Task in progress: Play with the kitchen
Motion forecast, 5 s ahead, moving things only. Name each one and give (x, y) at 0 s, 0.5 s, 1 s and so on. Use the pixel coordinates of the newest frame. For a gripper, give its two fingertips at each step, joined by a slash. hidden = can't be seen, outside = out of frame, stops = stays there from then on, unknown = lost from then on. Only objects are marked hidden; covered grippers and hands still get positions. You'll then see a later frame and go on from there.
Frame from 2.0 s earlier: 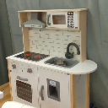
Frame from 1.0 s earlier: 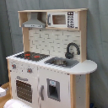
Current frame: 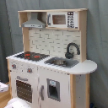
gripper: (2, 81)/(9, 84) (2, 73)/(9, 76) (7, 71)/(13, 73) (9, 69)/(15, 71) (8, 68)/(15, 70) (9, 68)/(16, 70) (9, 66)/(17, 68) (12, 66)/(16, 67) (14, 66)/(14, 66) stops

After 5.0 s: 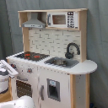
gripper: (14, 66)/(14, 66) (14, 66)/(14, 66) (14, 66)/(14, 66) (14, 66)/(14, 66) (14, 66)/(14, 66) (13, 64)/(15, 68) (12, 62)/(16, 70) (9, 64)/(14, 72) (8, 67)/(13, 74) (7, 69)/(12, 76) (6, 71)/(11, 79)

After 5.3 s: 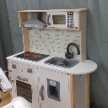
gripper: (8, 72)/(13, 80) (15, 71)/(20, 78) (16, 67)/(21, 75) (16, 67)/(21, 75) (17, 67)/(23, 76) (22, 67)/(27, 75) (26, 67)/(31, 75) (26, 67)/(31, 75) (27, 67)/(32, 75) (30, 71)/(30, 71) (30, 71)/(30, 71)

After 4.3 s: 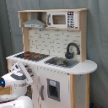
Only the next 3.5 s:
gripper: (30, 70)/(30, 71) (30, 71)/(30, 71) (30, 71)/(30, 71) (30, 71)/(30, 71) (30, 71)/(30, 71) (30, 71)/(30, 71) (30, 71)/(30, 71) (29, 71)/(32, 71)

